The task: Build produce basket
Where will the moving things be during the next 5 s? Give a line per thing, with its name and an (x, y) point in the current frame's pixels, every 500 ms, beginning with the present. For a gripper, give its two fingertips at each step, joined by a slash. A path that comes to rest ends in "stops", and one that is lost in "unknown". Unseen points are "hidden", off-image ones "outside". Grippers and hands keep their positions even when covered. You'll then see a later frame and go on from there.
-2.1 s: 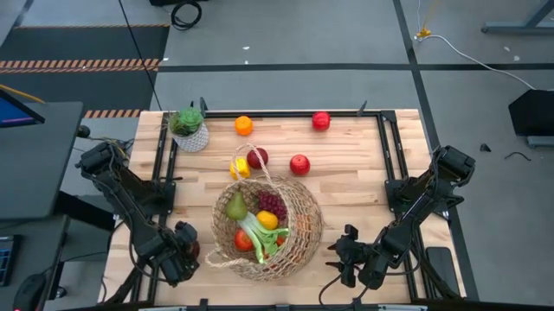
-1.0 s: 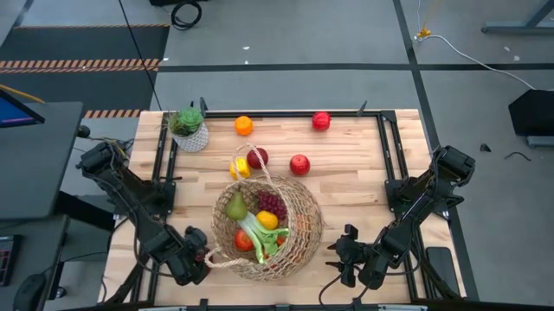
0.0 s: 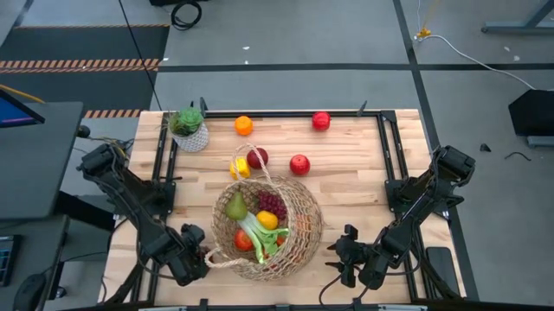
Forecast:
dark red apple: (197, 258) (198, 258) (196, 255) (184, 247) (209, 206) (233, 207) (239, 209) (233, 213) (246, 253) stops
robot's left gripper: (188, 254)/(204, 265) (189, 252)/(203, 265) (187, 249)/(198, 262) (172, 242)/(182, 257) (199, 201)/(208, 216) (226, 200)/(232, 219) (231, 201)/(237, 220) (231, 200)/(238, 221) (236, 200)/(244, 225) (245, 184)/(253, 214) (235, 157)/(249, 183)

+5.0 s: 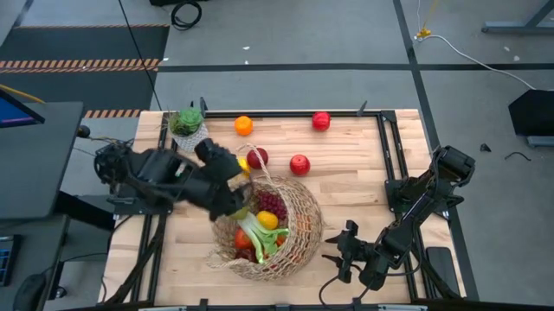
red pomegranate: (321, 121) (321, 121) (321, 121) (321, 121) (321, 121) (321, 121) (321, 121) (319, 121) (310, 119) stops
robot's left gripper: (235, 157)/(249, 183) (239, 120)/(252, 143) (255, 100)/(263, 119) (248, 85)/(255, 98) (258, 91)/(262, 106) (266, 89)/(268, 103) (278, 109)/(277, 126) (265, 125)/(264, 140) (258, 133)/(255, 150) stops
robot's right gripper: (322, 254)/(325, 240) (307, 239)/(310, 223) (310, 175)/(318, 162) (322, 140)/(331, 130) (317, 130)/(326, 121) (323, 122)/(334, 116) (318, 126)/(328, 118) (319, 123)/(333, 115) (312, 126)/(328, 116) (307, 122)/(323, 112) (303, 125)/(317, 115)

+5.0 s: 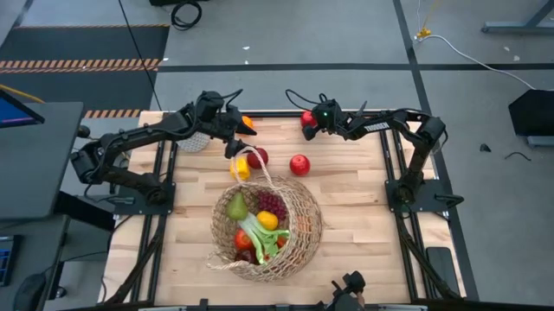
red pomegranate: (310, 120) (304, 118) (294, 133) (279, 157) (264, 179) (248, 201) (258, 202) (273, 203) (279, 209) stops
robot's left gripper: (257, 135)/(257, 150) (258, 138)/(258, 154) (256, 135)/(256, 151) (241, 105)/(249, 121) (233, 118)/(241, 132) (236, 130)/(242, 146) (236, 128)/(242, 144) (236, 129)/(242, 145) (234, 132)/(240, 147) (225, 129)/(235, 143) (226, 129)/(235, 143)
robot's right gripper: (303, 125)/(317, 115) (302, 124)/(314, 114) (294, 128)/(300, 112) (288, 171)/(287, 147) (263, 207)/(258, 182) (252, 214)/(247, 188) (253, 214)/(249, 188) (252, 215)/(249, 187) (249, 203)/(249, 176) (265, 134)/(277, 109) (279, 121)/(292, 102)

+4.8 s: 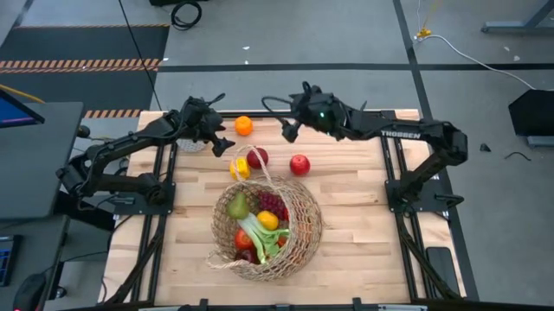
robot's left gripper: (226, 129)/(235, 143) (223, 124)/(234, 138) (231, 113)/(241, 125) (233, 112)/(241, 126) (236, 114)/(240, 130) (238, 113)/(243, 129) (241, 114)/(247, 129) stops
robot's right gripper: (275, 117)/(289, 96) (288, 125)/(301, 107) (294, 116)/(307, 102) (302, 105)/(315, 91) stops

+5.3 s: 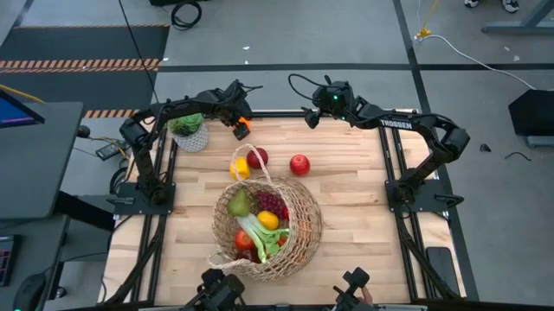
orange: (241, 124) (235, 110) (248, 133) (250, 149) (250, 164) (251, 176) (254, 189) (263, 195) (275, 198) stops
robot's left gripper: (237, 120)/(244, 130) (230, 104)/(238, 115) (242, 122)/(246, 138) (250, 131)/(251, 150) (247, 158)/(243, 177) (245, 160)/(244, 177) (252, 180)/(250, 197) (252, 176)/(249, 199) (241, 149)/(240, 173) (237, 139)/(236, 159) (239, 135)/(240, 154)
robot's right gripper: (302, 108)/(314, 94) (301, 109)/(313, 94) (298, 113)/(308, 98) (297, 114)/(307, 100) (297, 115)/(307, 100) (296, 115)/(307, 101) (295, 118)/(306, 104) (294, 122)/(304, 107) (293, 127)/(302, 112) (298, 151)/(303, 137) (300, 165)/(303, 150)

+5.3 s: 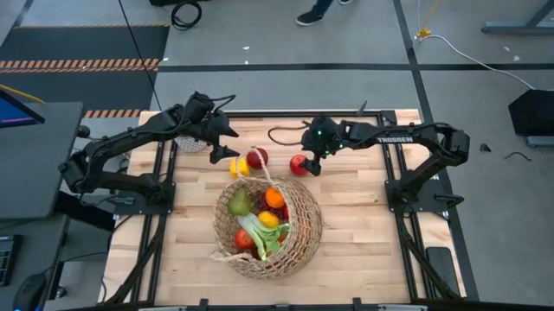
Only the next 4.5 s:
red apple: (299, 165) (298, 165) (298, 160) (300, 140) (294, 139) (272, 168) (255, 182) (259, 199) (262, 208) (261, 207)
robot's left gripper: (239, 136)/(240, 154) (241, 123)/(242, 143) (241, 122)/(241, 143) (240, 122)/(241, 143) (237, 109)/(241, 129) (238, 107)/(243, 125) (235, 115)/(240, 132) (235, 115)/(240, 133) stops
robot's right gripper: (298, 166)/(302, 150) (297, 170)/(303, 155) (294, 169)/(300, 154) (298, 147)/(304, 133) (300, 143)/(302, 123) (279, 178)/(276, 156) (256, 193)/(255, 170) (260, 206)/(256, 182) (257, 204)/(256, 178) (269, 158)/(276, 132)

